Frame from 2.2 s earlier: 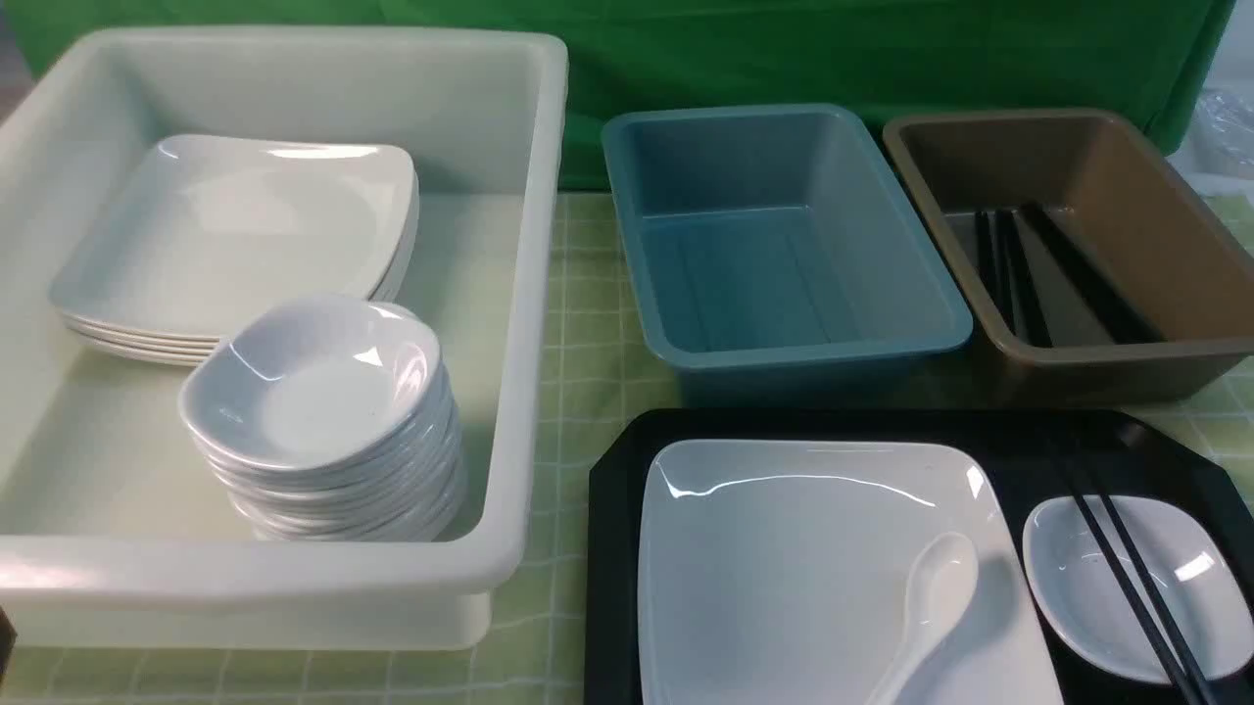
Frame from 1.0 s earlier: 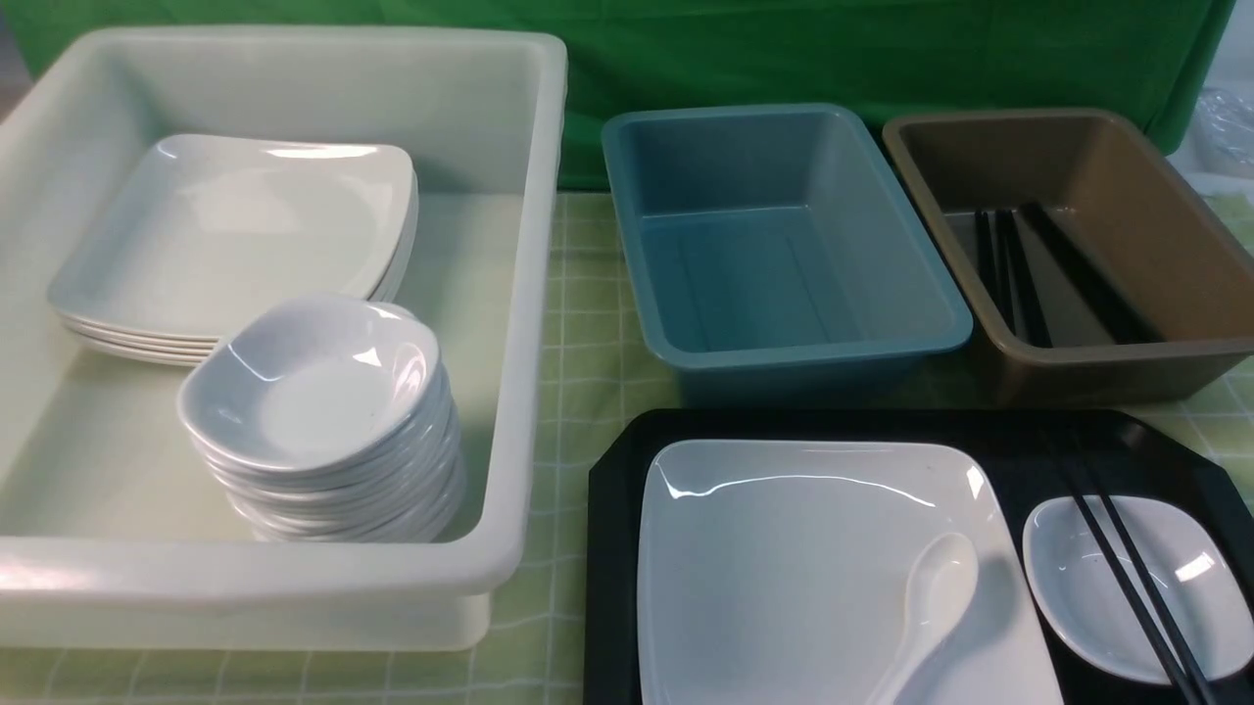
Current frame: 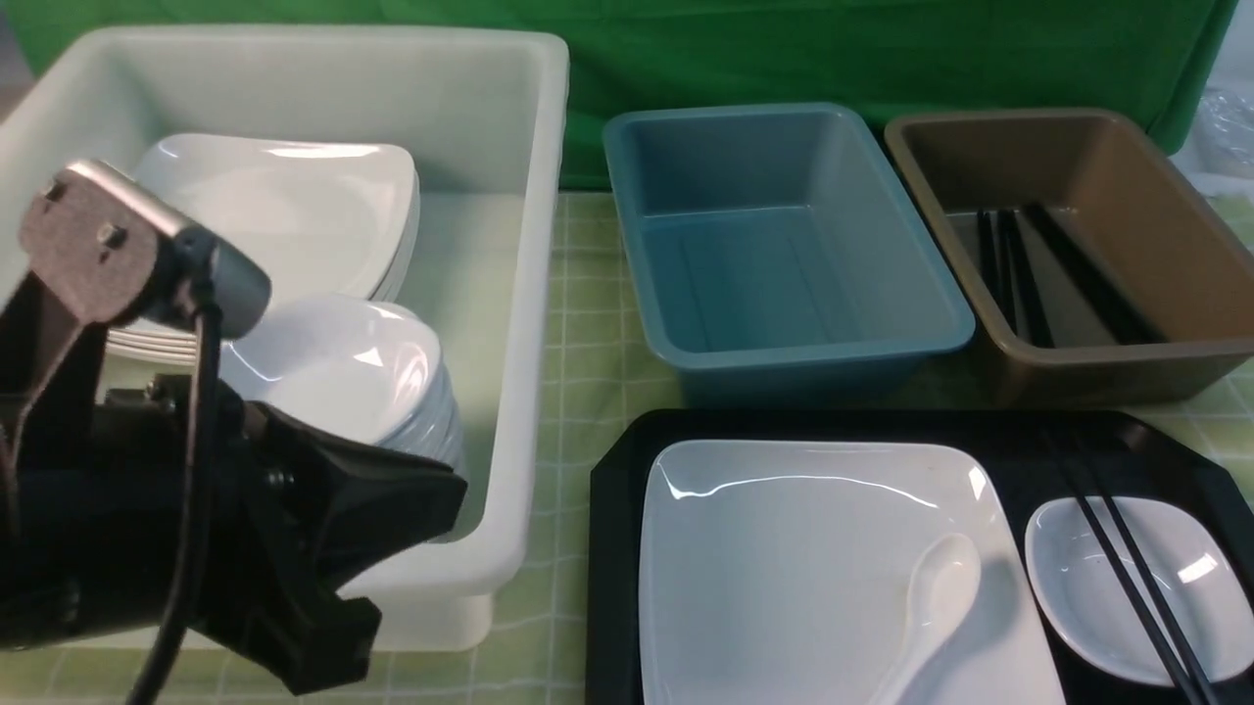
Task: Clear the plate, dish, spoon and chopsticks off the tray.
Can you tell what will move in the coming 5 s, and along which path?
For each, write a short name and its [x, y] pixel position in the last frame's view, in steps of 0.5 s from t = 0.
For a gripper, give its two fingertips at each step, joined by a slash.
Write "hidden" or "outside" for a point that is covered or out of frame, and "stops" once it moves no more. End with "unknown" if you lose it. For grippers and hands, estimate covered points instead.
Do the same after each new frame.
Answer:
black chopsticks: [1136, 582] [1136, 582] [1136, 582] [1135, 582] [1128, 465] [1113, 172] [1040, 242] [1017, 280] stops
white soup spoon: [929, 615] [929, 615] [929, 615] [929, 615] [929, 615] [929, 615] [929, 615] [929, 615] [908, 602] [888, 589] [841, 390]
robot's left gripper: [442, 497]/[443, 498] [432, 384]/[433, 385] [398, 388]/[400, 389] [399, 388]/[400, 390] [398, 384]/[400, 385] [351, 152]/[353, 153] [356, 159]/[358, 161] [372, 275]/[374, 278] [380, 293]/[382, 295] [385, 294]/[386, 296] [381, 281]/[383, 283]
robot's right gripper: outside [1209, 598]/[1246, 592] [1153, 598]/[1229, 581] [1123, 618]/[1181, 607] [1144, 619]/[1164, 613] [1080, 180]/[1100, 179] [1027, 202]/[1083, 204] [1044, 403]/[1086, 394] [886, 649]/[973, 655] [894, 663]/[925, 663] [845, 288]/[858, 288]

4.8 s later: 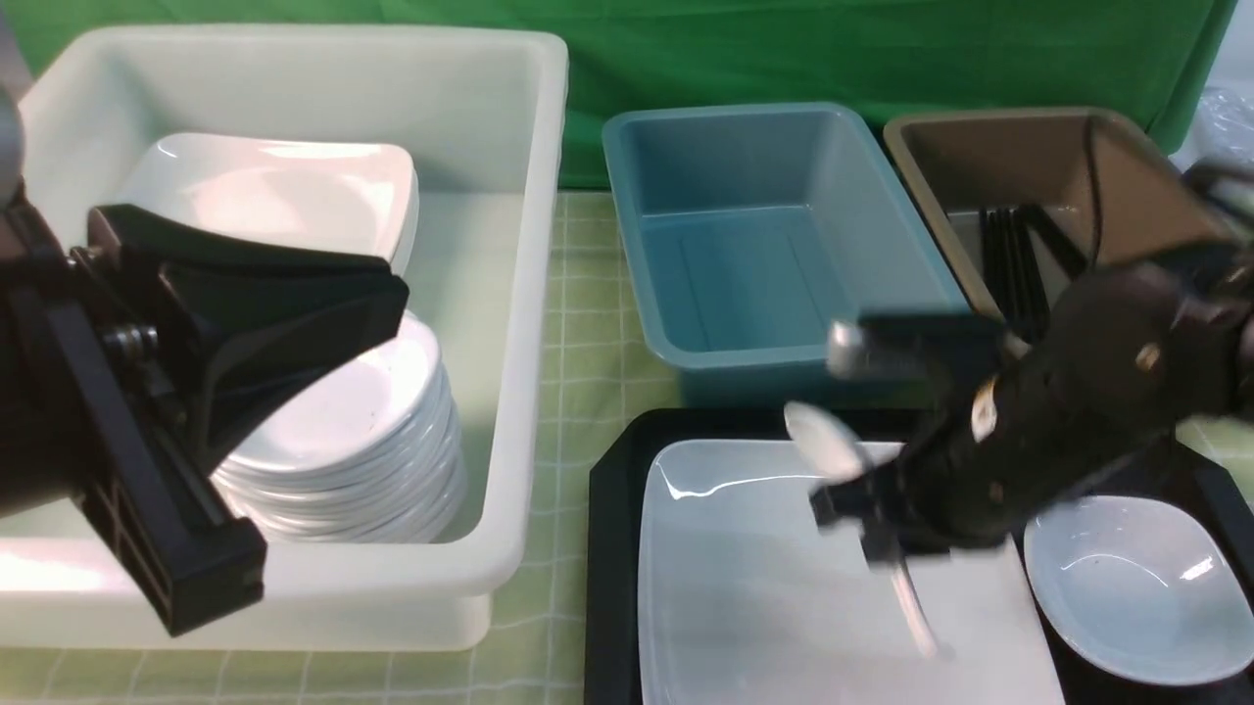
white soup spoon: [860, 513] [811, 206] [786, 278] [786, 278] [786, 278] [790, 278] hidden hidden hidden [790, 278] [790, 278]
small white dish: [1138, 587] [1138, 587] [1138, 587] [1138, 587] [1148, 578] [1084, 382] [752, 373] [420, 363] [308, 366] stops
robot's left gripper: [384, 293]/[386, 295] [381, 279]/[382, 281] [378, 322]/[380, 324] [381, 324]/[383, 326] [384, 332]/[385, 334] [353, 335]/[355, 337] outside outside [173, 589]/[174, 592] [509, 576]/[510, 579] outside
robot's right gripper: [874, 546]/[888, 544] [812, 160]/[860, 166] [1050, 355]/[1094, 335] [1116, 673]/[1173, 623] [1091, 656]/[1122, 623] [1031, 412]/[1040, 404] [316, 360]/[322, 347] [307, 464]/[343, 358] [684, 336]/[707, 294] outside outside

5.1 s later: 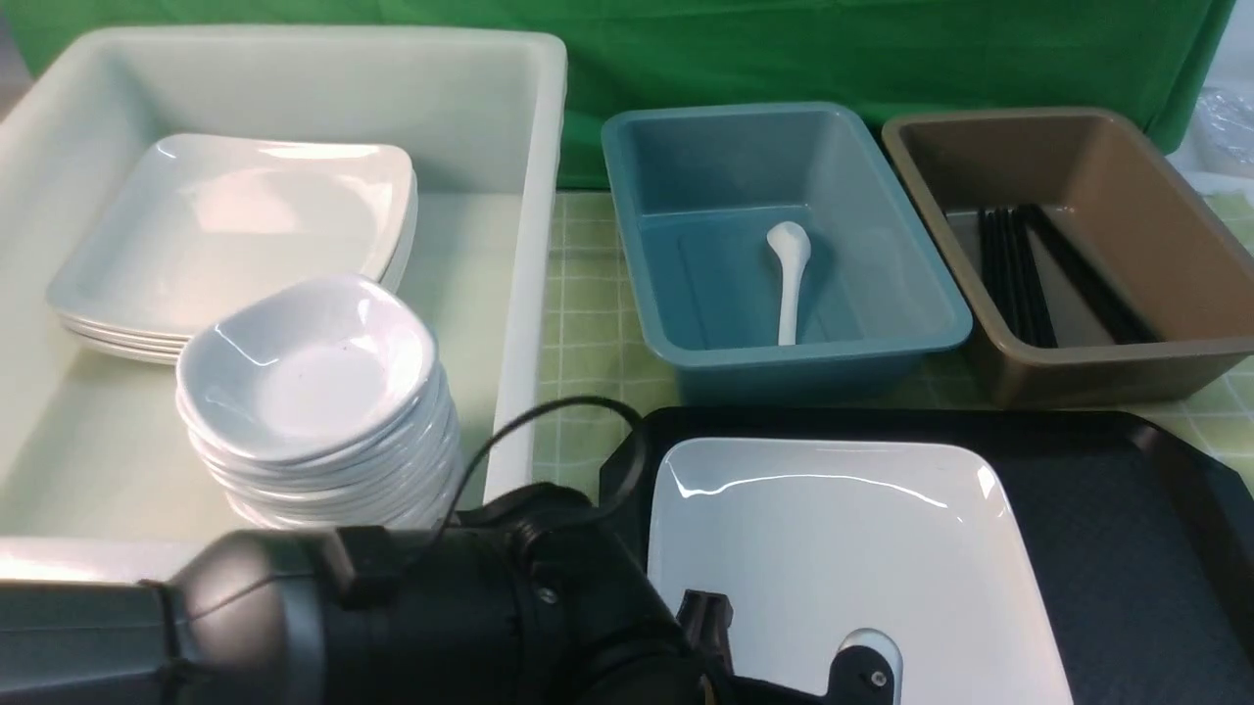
white square plate: [850, 582] [850, 582] [850, 578] [871, 611] [852, 486] [501, 61] [196, 157] [218, 198] [235, 230] stops
robot's left gripper: outside outside outside outside [815, 616]/[814, 625] [436, 61]/[439, 68] [249, 188]/[252, 192] [261, 196]/[283, 220] [234, 88]/[326, 148] [232, 68]/[234, 70] [119, 446]/[122, 448]
robot's right gripper: outside outside outside outside outside outside [1148, 412]/[1153, 407] [1134, 467]/[1140, 459] [1141, 499]/[1148, 490] [1140, 505]/[1152, 488] [1139, 510]/[1155, 487]

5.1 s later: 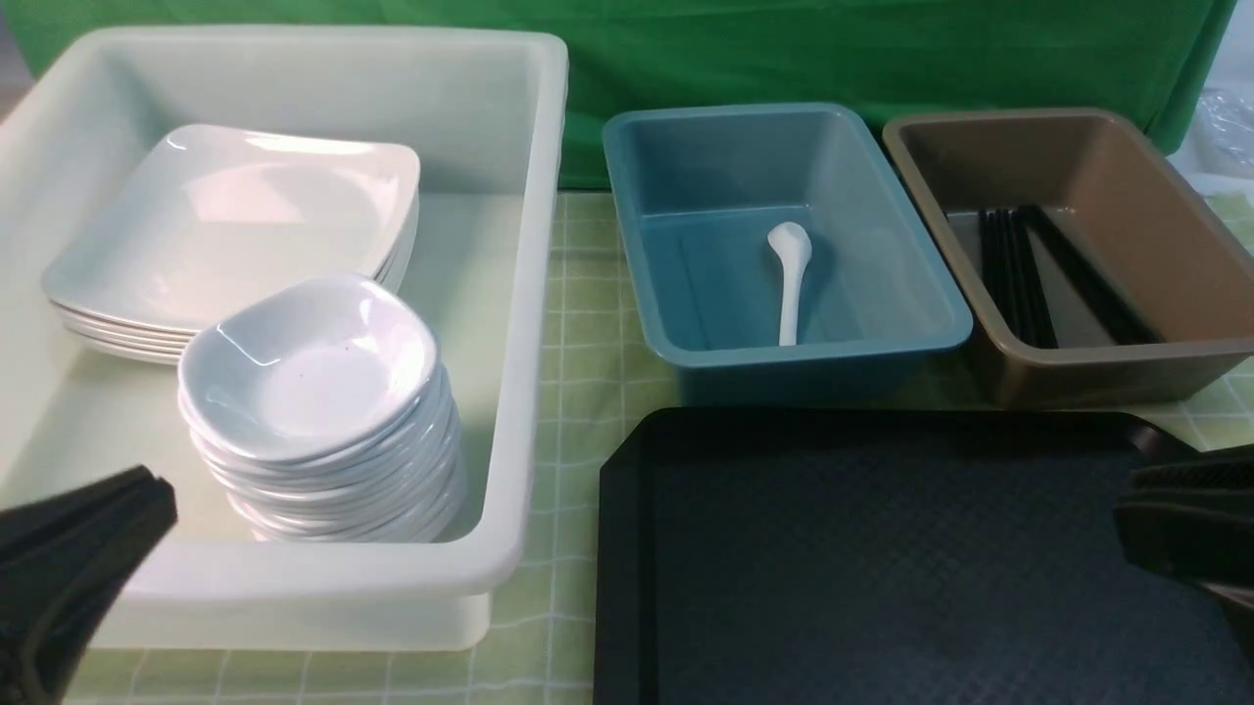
robot's left gripper: [154, 493]/[157, 494] [230, 650]/[232, 651] [235, 686]/[237, 688] [235, 686]/[237, 687] [235, 686]/[237, 687] [7, 501]/[10, 501] outside outside stops
robot's right gripper: [1136, 517]/[1153, 493] outside outside outside outside outside outside outside stops

